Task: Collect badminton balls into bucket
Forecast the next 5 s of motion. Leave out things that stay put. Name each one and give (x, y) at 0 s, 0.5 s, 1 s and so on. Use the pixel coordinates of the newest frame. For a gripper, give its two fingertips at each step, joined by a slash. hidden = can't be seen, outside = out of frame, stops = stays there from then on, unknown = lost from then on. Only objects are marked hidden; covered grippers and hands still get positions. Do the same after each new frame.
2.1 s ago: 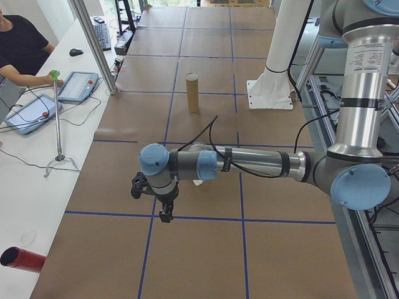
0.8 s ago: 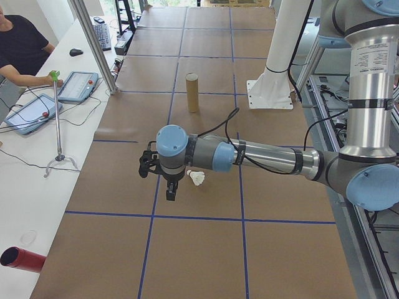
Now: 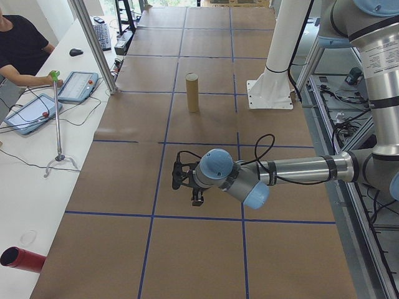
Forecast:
white shuttlecock: hidden (196, 177) (196, 177) (196, 177) hidden hidden hidden hidden (203, 146) (205, 122) (206, 98)
black robot gripper: (196, 206)/(199, 199) (201, 195)/(204, 187) (201, 191)/(204, 181) (201, 187)/(203, 175) (200, 185)/(202, 173) (198, 182)/(200, 173) (199, 175)/(201, 167) (201, 167)/(203, 159) (203, 150)/(205, 143) (205, 123)/(207, 117) (205, 98)/(208, 93)

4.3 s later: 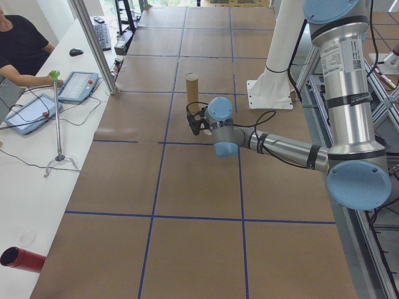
white shuttlecock: (205, 130) (206, 106) (206, 82) (205, 62) (201, 59) (197, 57) (195, 61) (193, 65) (191, 69) (192, 72) (192, 75)
black robot gripper: (204, 131)/(206, 125) (205, 106)/(208, 101) (205, 81)/(209, 77) (205, 61)/(209, 57) (202, 58)/(205, 54) (199, 56)/(201, 53) (197, 61)/(199, 57) (195, 65)/(196, 61) (193, 68)/(195, 64) (190, 66)/(195, 61) (187, 63)/(195, 59)

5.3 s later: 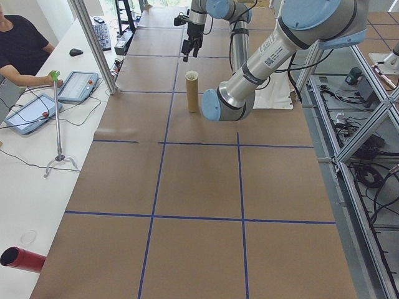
black robot gripper: (185, 62)/(195, 57) (170, 95)/(183, 87) (155, 128)/(171, 116) (140, 162)/(159, 146) (149, 201)/(160, 190) (158, 231)/(162, 225) (161, 232)/(163, 226) (163, 233)/(164, 227) (162, 232)/(163, 227) (161, 231)/(162, 226) (160, 230)/(162, 224)

